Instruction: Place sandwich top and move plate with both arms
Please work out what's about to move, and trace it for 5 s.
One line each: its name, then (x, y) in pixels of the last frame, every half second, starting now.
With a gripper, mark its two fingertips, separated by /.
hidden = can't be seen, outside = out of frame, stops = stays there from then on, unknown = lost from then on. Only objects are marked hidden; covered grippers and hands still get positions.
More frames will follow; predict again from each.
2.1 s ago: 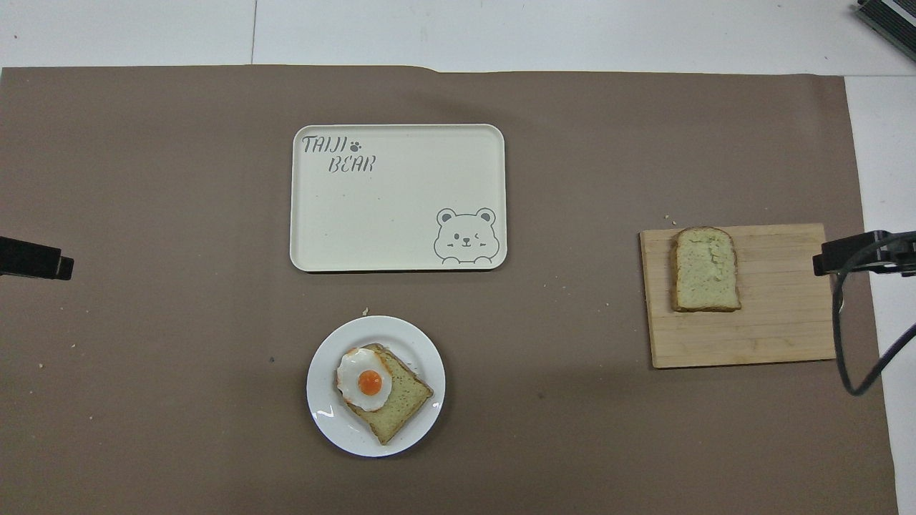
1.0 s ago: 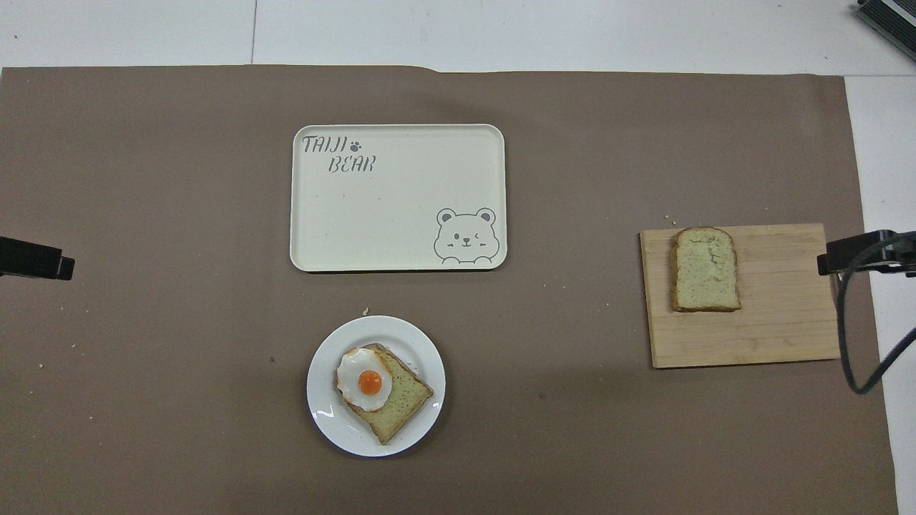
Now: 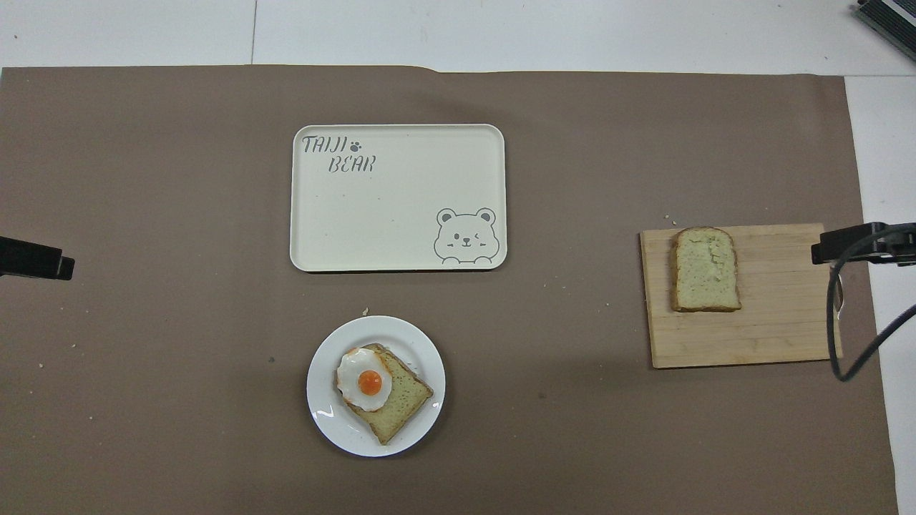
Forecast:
plain bread slice: (706, 269) (706, 269) (706, 269) (706, 269) (706, 269) (706, 269) (707, 268) (703, 266) (701, 268) (709, 288) (671, 309)
robot's right gripper: (887, 249)/(808, 248) (845, 242)/(775, 240) (808, 229)/(750, 228) (782, 243)/(729, 241) (758, 252)/(711, 250) (747, 257)/(713, 256) (733, 256)/(724, 256) (727, 250)/(722, 250) (732, 247)/(728, 248) (731, 277)/(726, 278) (673, 303)/(669, 303)

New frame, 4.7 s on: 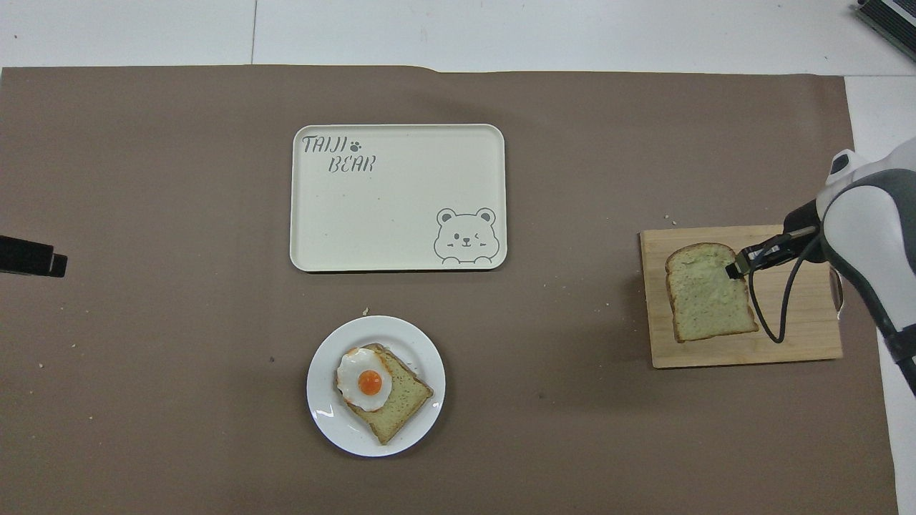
plain bread slice: (710, 292) (639, 323) (533, 340) (440, 354) (389, 370) (373, 381) (375, 386) (379, 382) stops
robot's left gripper: (53, 265)/outside (53, 265)/outside (53, 265)/outside (53, 265)/outside (54, 265)/outside (54, 265)/outside (54, 265)/outside (57, 266)/outside (66, 267)/outside (112, 285)/(44, 280) (178, 325)/(129, 319)
robot's right gripper: (717, 290)/(713, 291) (634, 313)/(630, 313) (547, 321)/(541, 321) (469, 335)/(463, 335) (419, 353)/(413, 353) (394, 377)/(388, 378) (403, 367)/(398, 368) (414, 362)/(396, 365) (470, 318)/(418, 325) (540, 273)/(485, 279) (638, 263)/(577, 267)

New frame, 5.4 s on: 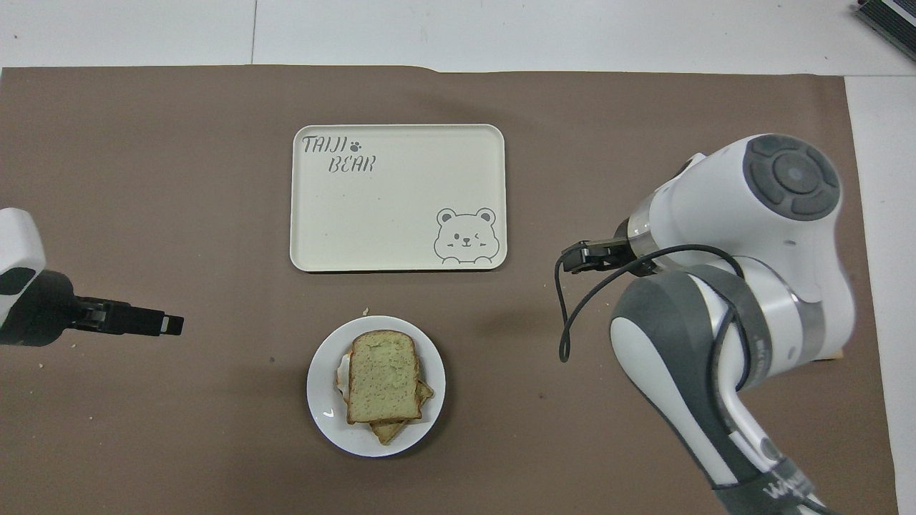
plain bread slice: (384, 378) (384, 378) (384, 378) (384, 378) (388, 383) (395, 390) (395, 385) (352, 282) (383, 168) (403, 167) (406, 170)
round white plate: (375, 386) (375, 386) (375, 386) (375, 386) (380, 387) (388, 389) (387, 386) (346, 286) (375, 173) (397, 172) (402, 177)
bread slice with fried egg: (382, 392) (382, 392) (382, 392) (382, 392) (387, 394) (395, 396) (394, 393) (356, 290) (385, 175) (405, 173) (409, 176)
robot's left gripper: (213, 355)/(168, 349) (292, 366)/(257, 362) (310, 387)/(284, 381) (329, 395)/(308, 390) (331, 403)/(322, 401) (331, 406)/(329, 406) (310, 379)/(309, 379) (288, 277)/(287, 278) (329, 198)/(328, 199) (357, 203)/(356, 205) (351, 196)/(337, 217)
robot's right gripper: (710, 281)/(646, 278) (798, 285)/(729, 283) (847, 276)/(773, 272) (879, 260)/(799, 256) (912, 257)/(826, 253) (911, 258)/(825, 253) stops

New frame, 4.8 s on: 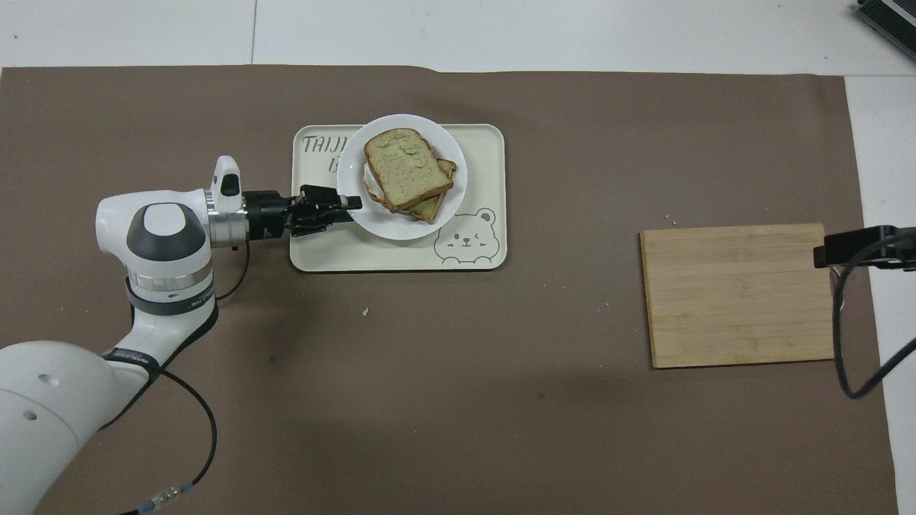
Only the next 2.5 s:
robot's left gripper: (360, 200)/(354, 211) (315, 190)/(285, 214) (227, 199)/(172, 207) (69, 202)/outside (19, 219)/outside (29, 245)/outside

